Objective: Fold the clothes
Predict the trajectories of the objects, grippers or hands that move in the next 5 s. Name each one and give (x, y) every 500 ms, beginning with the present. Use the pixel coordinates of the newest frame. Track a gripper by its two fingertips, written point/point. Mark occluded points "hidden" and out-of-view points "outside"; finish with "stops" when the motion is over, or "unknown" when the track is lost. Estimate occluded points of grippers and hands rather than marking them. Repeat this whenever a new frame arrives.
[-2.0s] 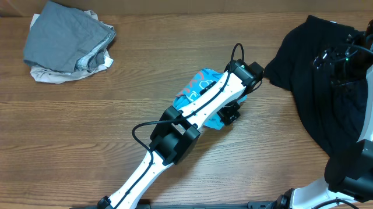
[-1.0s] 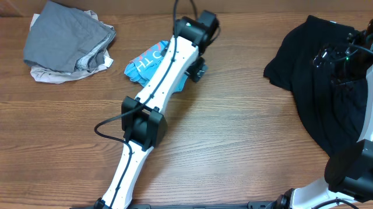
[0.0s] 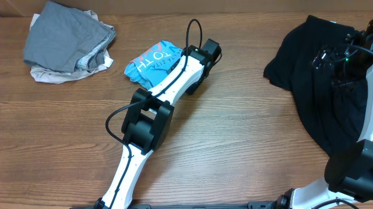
blue printed T-shirt: (157, 67) (145, 58) (140, 29) hidden (20, 21) (57, 28) (64, 34) (70, 33) (69, 35) (68, 37) (66, 38)
robot's left gripper: (171, 75)/(183, 87) (161, 73)/(162, 73) (134, 23)/(135, 23) outside outside (69, 33)/(72, 34) (89, 37)/(111, 42) (21, 2)/outside (47, 51)/(72, 44) (48, 56)/(72, 48) (37, 32)/(68, 24)
robot's right gripper: (309, 63)/(331, 79) (309, 63)/(331, 79) (309, 64)/(330, 80) (304, 72)/(326, 88) (304, 73)/(325, 90) (304, 73)/(325, 89) (304, 72)/(325, 89) (304, 72)/(325, 89) (303, 72)/(324, 89) (302, 72)/(326, 90) (317, 54)/(345, 72)

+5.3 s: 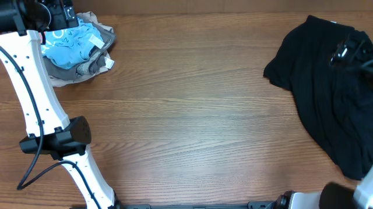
robot's left gripper: (39, 24)/(74, 17) (47, 23)/(82, 17) (47, 23)/(82, 17) (48, 23)/(83, 16) (48, 23)/(83, 16) (48, 23)/(83, 16) (48, 23)/(83, 16) (49, 23)/(84, 16) (54, 67)/(91, 60) (71, 89)/(105, 83) (90, 94)/(124, 97)
robot's right gripper: (326, 56)/(360, 73) (324, 75)/(361, 90) (319, 71)/(354, 85) (283, 81)/(320, 79) (261, 119)/(291, 113) stops

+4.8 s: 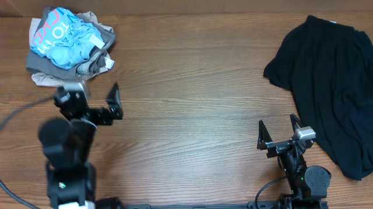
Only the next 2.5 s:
robot's left gripper: (82, 84)/(116, 85) (93, 109)/(126, 110) (97, 119)/(129, 121) (99, 123)/(130, 124) stops

